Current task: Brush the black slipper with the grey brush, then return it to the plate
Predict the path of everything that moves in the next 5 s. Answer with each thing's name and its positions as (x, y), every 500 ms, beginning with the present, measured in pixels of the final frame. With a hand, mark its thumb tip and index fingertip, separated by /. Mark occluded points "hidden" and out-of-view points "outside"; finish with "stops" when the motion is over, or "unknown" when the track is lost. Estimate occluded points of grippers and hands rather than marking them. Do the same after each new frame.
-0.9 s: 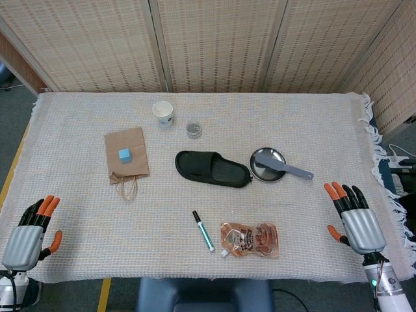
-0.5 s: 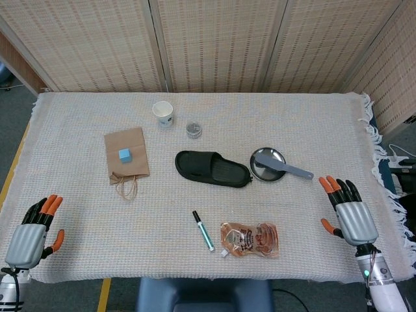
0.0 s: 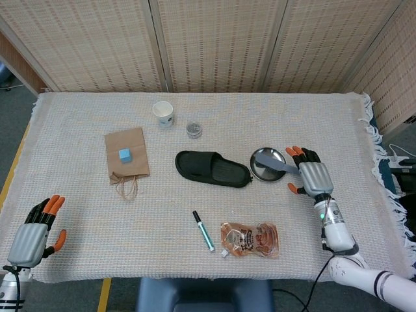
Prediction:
grey brush: (283, 166) (283, 166) (283, 168) (282, 167) (279, 165) (281, 158) (282, 148) (276, 142) (257, 148) (247, 150) (234, 150)
left robot hand: (64, 231)/(63, 198) (62, 231)/(61, 198) (62, 231)/(61, 198) (63, 231)/(62, 198) (64, 231)/(64, 198) (71, 230)/(73, 198) (112, 219)/(122, 189) (170, 207)/(187, 183) (185, 199)/(201, 177) (187, 195)/(201, 174) (189, 196)/(204, 175)
right robot hand: (289, 184)/(287, 148) (274, 175)/(273, 151) (270, 174)/(271, 154) (270, 173)/(270, 155) (269, 171)/(268, 153) (271, 165)/(269, 145) (271, 155)/(269, 136) (266, 150)/(264, 130) (247, 155)/(244, 135) (236, 157)/(232, 137) (223, 158)/(220, 138)

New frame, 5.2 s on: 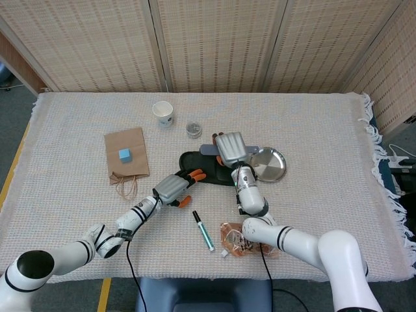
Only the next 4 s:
grey brush: (228, 150) (239, 151) (226, 151) (243, 151) (228, 153) (237, 154) (252, 148) (284, 147) (294, 162)
left robot hand: (190, 197)/(205, 175) (189, 197)/(204, 175) (190, 198)/(205, 177) (188, 198)/(204, 177) (189, 198)/(205, 177) (188, 196)/(204, 175) (181, 193)/(197, 170) (145, 190)/(158, 163) (110, 196)/(117, 167)
right robot hand: (218, 158)/(214, 138) (228, 160)/(223, 138) (215, 160)/(211, 138) (230, 159)/(225, 139) (218, 160)/(213, 139) (227, 160)/(221, 140) (241, 153)/(236, 134) (271, 154)/(267, 135) (278, 168)/(275, 151)

